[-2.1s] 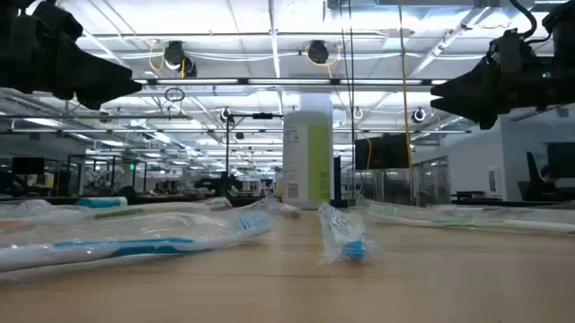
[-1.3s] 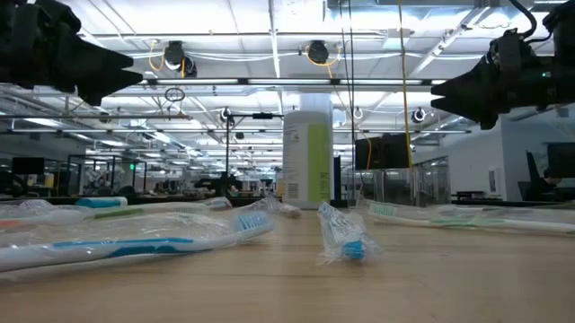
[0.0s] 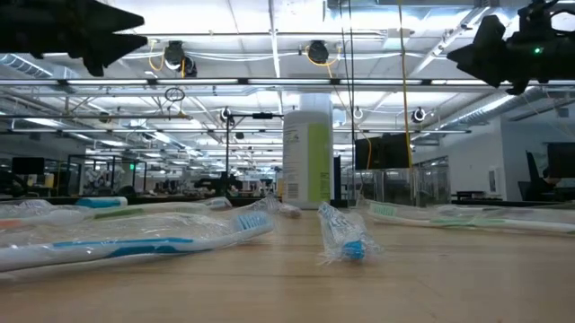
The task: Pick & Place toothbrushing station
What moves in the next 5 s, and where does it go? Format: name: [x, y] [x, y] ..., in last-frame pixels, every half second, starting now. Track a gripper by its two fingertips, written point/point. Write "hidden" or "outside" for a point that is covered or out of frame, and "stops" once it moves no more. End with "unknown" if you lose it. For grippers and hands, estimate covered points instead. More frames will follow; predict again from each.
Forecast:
green and white wrapped toothbrush: [137, 212] [137, 212] [137, 212] [138, 212] [156, 201] [217, 149] [277, 98] [338, 78] [371, 86] [384, 67] [387, 54]
robot's left gripper: [153, 41]/[148, 23] [181, 130]/[182, 119] [158, 208]/[163, 210] [152, 222]/[156, 225] [191, 207]/[192, 206] [263, 103]/[264, 102] [292, 42]/[293, 41] [351, 56]/[352, 56] [375, 80]/[375, 80] [394, 49]/[395, 49] [395, 29]/[395, 29]
robot's right gripper: [445, 61]/[454, 69] [432, 65]/[438, 73] [429, 72]/[435, 82] [429, 73]/[435, 83] [429, 73]/[435, 83] [429, 73]/[435, 83] [429, 73]/[435, 83] [429, 73]/[435, 83] [426, 68]/[429, 79] [414, 73]/[413, 87] [392, 70]/[389, 84]

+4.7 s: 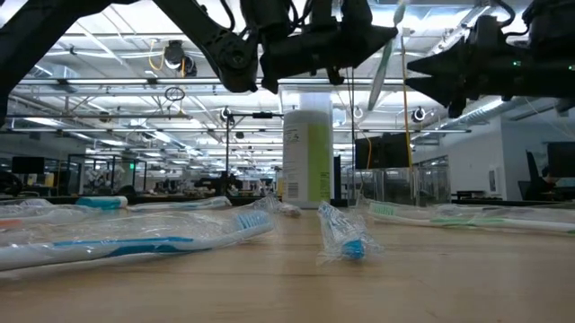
green and white wrapped toothbrush: [387, 54] [387, 54] [385, 60] [382, 69] [380, 75] [379, 85] [368, 108] [358, 131] [362, 152] [358, 162] [355, 165]
robot's left gripper: [395, 29]/[395, 29] [395, 31]/[396, 30] [393, 34]/[393, 34] [391, 42]/[392, 41] [390, 59]/[397, 53] [345, 80]/[356, 74] [247, 32]/[252, 27] [214, 82]/[220, 79] [214, 81]/[219, 78] [214, 81]/[219, 78] [211, 88]/[216, 86]
robot's right gripper: [409, 73]/[407, 87] [378, 70]/[376, 83] [378, 61]/[376, 69] [377, 67]/[376, 69] [376, 71]/[376, 72] [377, 80]/[377, 81] [363, 86]/[364, 86] [357, 132]/[358, 132] [360, 159]/[362, 159] [355, 155]/[363, 157] [348, 104]/[354, 110]

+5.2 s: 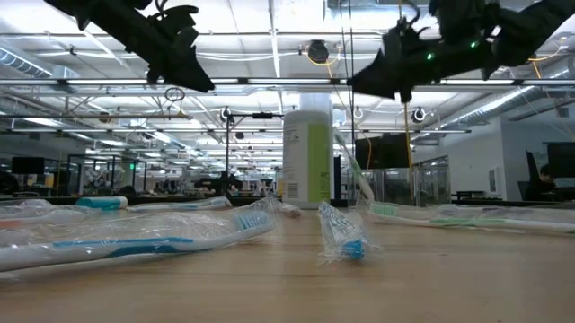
small teal mouthwash bottle: hidden hidden hidden hidden hidden hidden hidden hidden hidden [382, 90] [393, 128]
robot's left gripper: [210, 91]/[214, 88] [210, 90]/[215, 88] [213, 85]/[218, 82] [224, 56]/[229, 52] [224, 56]/[229, 52] [223, 59]/[229, 55] [223, 59]/[229, 55] [223, 59]/[229, 55] [223, 59]/[229, 55] [223, 65]/[228, 61] [222, 67]/[226, 62]
robot's right gripper: [348, 78]/[353, 86] [344, 44]/[345, 54] [371, 19]/[365, 48] [561, 43]/[549, 103] outside outside outside outside [523, 150]/[516, 165] [361, 68]/[365, 69] [380, 116]/[387, 114]

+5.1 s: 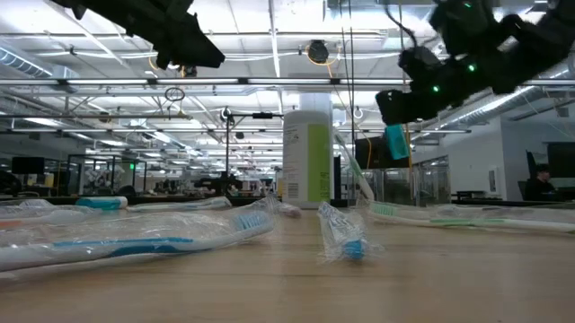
small teal mouthwash bottle: [395, 138] [396, 149] [397, 170] [394, 181] stops
blue and white wrapped toothbrush: [180, 205] [180, 205] [180, 205] [180, 205] [180, 205] [180, 205] [180, 205] [181, 205] [182, 205] [187, 197] [203, 159]
robot's left gripper: [222, 66]/[225, 60] [221, 66]/[226, 60] [221, 66]/[226, 60] [221, 65]/[226, 60] [221, 67]/[225, 61] [213, 80]/[218, 75] [212, 117]/[218, 116] [203, 178]/[211, 179] [192, 206]/[201, 207] [197, 208]/[198, 208] [223, 155]/[223, 154]
robot's right gripper: [386, 118]/[393, 117] [389, 131]/[396, 132] [389, 156]/[395, 156] [385, 161]/[394, 161] [380, 147]/[393, 147] [367, 79]/[374, 87] [340, 96]/[346, 102] stops

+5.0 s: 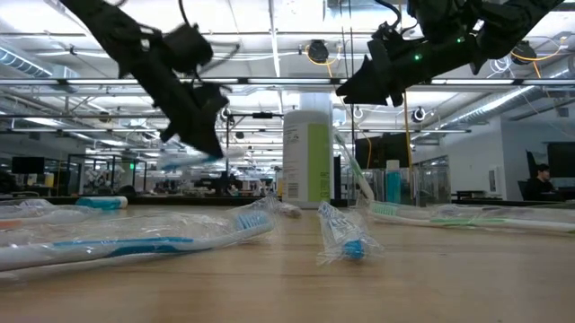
blue and white wrapped toothbrush: [203, 159] [243, 88] [259, 60] [276, 48] [279, 52] [281, 54] [302, 75] [366, 100] [389, 122] [413, 144] [430, 163]
robot's left gripper: [223, 155]/[223, 154] [261, 75]/[261, 75] [269, 44]/[269, 44] [282, 29]/[282, 29] [286, 30]/[286, 29] [286, 30]/[286, 29] [281, 50]/[283, 45] [276, 69]/[279, 64] [269, 88]/[272, 83] [269, 89]/[272, 84] [271, 82]/[275, 77]
robot's right gripper: [338, 92]/[345, 100] [321, 67]/[324, 81] [305, 35]/[306, 54] [292, 6]/[291, 27] [291, 8]/[290, 22] [290, 21]/[290, 22] [303, 48]/[303, 49] [367, 71]/[368, 71] [408, 78]/[409, 78] [414, 106]/[416, 107] [420, 132]/[424, 133]

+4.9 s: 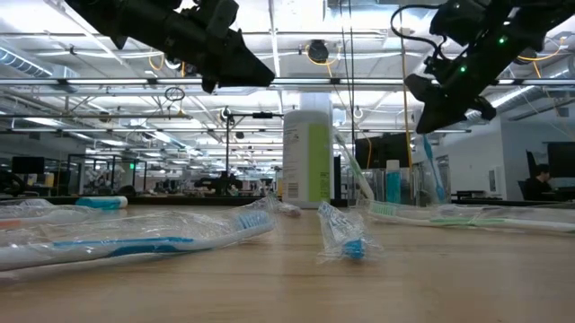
robot's left gripper: [271, 83]/[274, 78] [271, 83]/[275, 78] [239, 136]/[244, 133] [214, 153]/[220, 153] [210, 155]/[226, 151] [241, 160]/[255, 150] [168, 189]/[179, 182] [25, 188]/[36, 192] outside outside outside
robot's right gripper: [419, 131]/[422, 132] [414, 126]/[423, 128] [395, 106]/[403, 108] [394, 110]/[404, 112] [388, 109]/[399, 112] [388, 109]/[399, 112] [388, 109]/[399, 112] [389, 111]/[400, 113] [386, 111]/[396, 114] stops

